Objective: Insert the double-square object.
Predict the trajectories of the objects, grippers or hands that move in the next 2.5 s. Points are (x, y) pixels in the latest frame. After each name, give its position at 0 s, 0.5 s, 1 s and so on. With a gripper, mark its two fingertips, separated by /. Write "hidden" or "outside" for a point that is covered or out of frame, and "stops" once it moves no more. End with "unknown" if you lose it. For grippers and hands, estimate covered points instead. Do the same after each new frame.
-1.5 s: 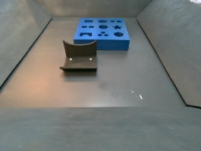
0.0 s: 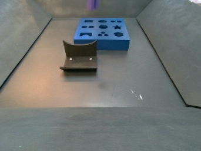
purple double-square object: (93, 2) (93, 11) (92, 11) (87, 14) (86, 15) (87, 18)
robot gripper: outside (96, 7)/(91, 5) (94, 8)/(91, 5) (87, 12)/(87, 9) (86, 13)/(86, 9) (87, 18)/(87, 14)

